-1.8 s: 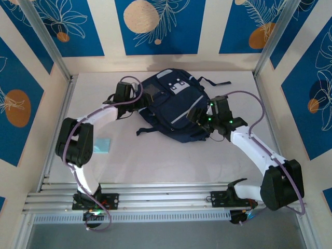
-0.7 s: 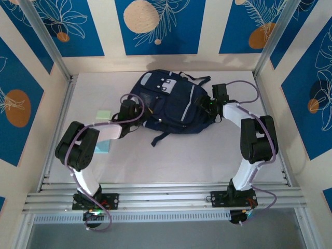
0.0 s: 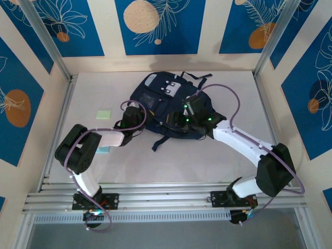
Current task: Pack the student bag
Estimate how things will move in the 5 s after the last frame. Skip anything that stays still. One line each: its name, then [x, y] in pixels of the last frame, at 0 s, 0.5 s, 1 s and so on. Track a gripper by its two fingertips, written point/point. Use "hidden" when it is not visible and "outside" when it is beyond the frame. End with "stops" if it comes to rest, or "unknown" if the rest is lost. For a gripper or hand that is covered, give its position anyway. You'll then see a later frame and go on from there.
robot's left gripper: [153, 114]/[153, 114] [153, 115]/[153, 115] [151, 114]/[151, 114] [151, 114]/[151, 114] [149, 111]/[149, 111] [150, 101]/[150, 101] [146, 109]/[153, 103] [160, 114]/[160, 114] [159, 115]/[159, 115] [144, 105]/[147, 103] [133, 111]/[142, 105]
robot's right gripper: [170, 120]/[180, 123] [159, 124]/[166, 127] [158, 123]/[162, 125] [162, 125]/[162, 125] [173, 133]/[174, 133] [184, 130]/[184, 130] [164, 128]/[164, 128] [163, 129]/[164, 129] [194, 125]/[194, 125] [183, 128]/[183, 128] [156, 133]/[156, 133]

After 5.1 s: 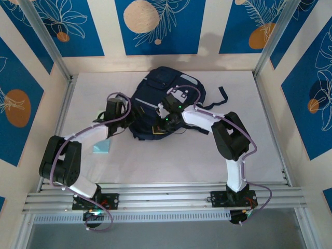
robot's left gripper: [134, 118]/[142, 112] [146, 120]/[146, 120] [146, 118]/[146, 118] [146, 116]/[146, 116] [145, 116]/[145, 116] stops
robot's right gripper: [154, 133]/[154, 133] [163, 136]/[163, 136] [191, 119]/[192, 119] [195, 113]/[196, 113] [193, 113]/[194, 113] [197, 111]/[197, 111] [196, 112]/[197, 112] [178, 112]/[191, 112] [164, 118]/[177, 120] [158, 126]/[170, 129] [169, 112]/[182, 114]

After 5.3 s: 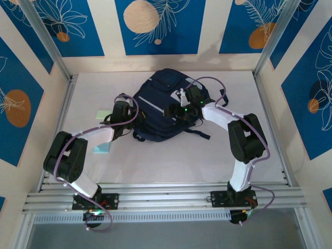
robot's left gripper: [144, 116]/[144, 116] [146, 116]/[146, 116] [138, 115]/[145, 114] [153, 121]/[160, 123] [162, 123]/[168, 126] [163, 125]/[169, 127] [163, 129]/[170, 131] [166, 124]/[173, 126] [169, 127]/[173, 128] [170, 128]/[170, 128] [154, 125]/[155, 125]
robot's right gripper: [165, 115]/[179, 117] [154, 128]/[166, 130] [175, 115]/[186, 120] [175, 118]/[175, 119] [178, 115]/[178, 115] [178, 115]/[179, 115] [179, 114]/[179, 114] [179, 113]/[179, 113] [179, 112]/[179, 112] [181, 112]/[181, 112] [185, 111]/[185, 111]

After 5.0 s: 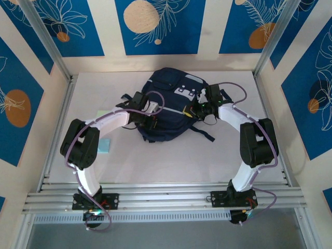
navy blue backpack: [172, 104] [179, 113] [179, 112] [179, 112] [180, 111] [181, 110] stops
robot's left gripper: [154, 125]/[154, 125] [180, 127]/[180, 127] [184, 127]/[185, 127] [181, 131]/[181, 131] [156, 126]/[156, 126] [152, 110]/[154, 110] [119, 107]/[136, 106] [101, 117]/[115, 107] [98, 117]/[107, 104] [99, 124]/[105, 111] [100, 122]/[105, 111]
robot's right gripper: [185, 111]/[185, 111] [196, 104]/[204, 113] [197, 115]/[203, 123] [198, 118]/[198, 118] [200, 117]/[200, 118] [198, 114]/[198, 115] [183, 111]/[195, 118] [183, 112]/[195, 117] stops

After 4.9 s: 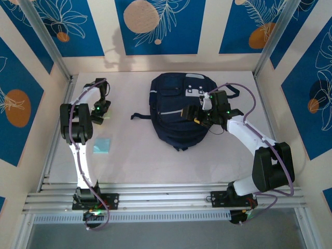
green sticky note pad: [104, 115] [104, 114] [104, 114] [105, 114] [107, 114] [108, 114] hidden hidden [175, 113] [176, 112] [186, 111]
robot's left gripper: [100, 122]/[105, 111] [102, 123]/[108, 112] [106, 121]/[113, 109] [105, 121]/[112, 110] [105, 120]/[110, 114] [118, 114]/[125, 110] [149, 113]/[155, 113] [168, 122]/[172, 126] [169, 122]/[173, 126] [173, 119]/[178, 123] [171, 113]/[185, 123]
robot's right gripper: [182, 114]/[194, 119] [183, 114]/[194, 119] [183, 114]/[194, 119] [182, 115]/[194, 119] [183, 115]/[195, 120] [183, 114]/[195, 120] [187, 106]/[195, 113] [181, 107]/[184, 111] [178, 107]/[181, 110] [178, 112]/[181, 115] [181, 112]/[181, 112]

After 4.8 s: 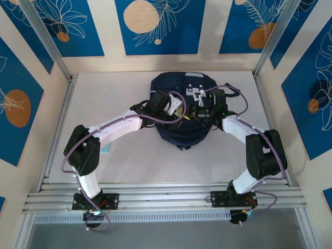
green sticky note pad: [177, 112] [199, 109] [203, 113] [208, 116] [199, 112] [189, 105] [193, 107] hidden hidden hidden hidden
robot's left gripper: [174, 118]/[180, 122] [170, 109]/[182, 121] [177, 112]/[185, 125] [184, 115]/[184, 116] [188, 108]/[189, 108] [188, 103]/[188, 103] [187, 100]/[188, 100] [184, 104]/[188, 106] [137, 120]/[156, 120] [96, 142]/[114, 135] [96, 144]/[114, 140]
robot's right gripper: [178, 112]/[179, 113] [201, 107]/[202, 108] [219, 114]/[219, 115] [220, 115]/[220, 115] [201, 109]/[201, 109] [191, 102]/[191, 103] [197, 100]/[200, 109] [202, 106]/[210, 114] [188, 104]/[200, 111] [181, 105]/[193, 111] [180, 105]/[192, 111]

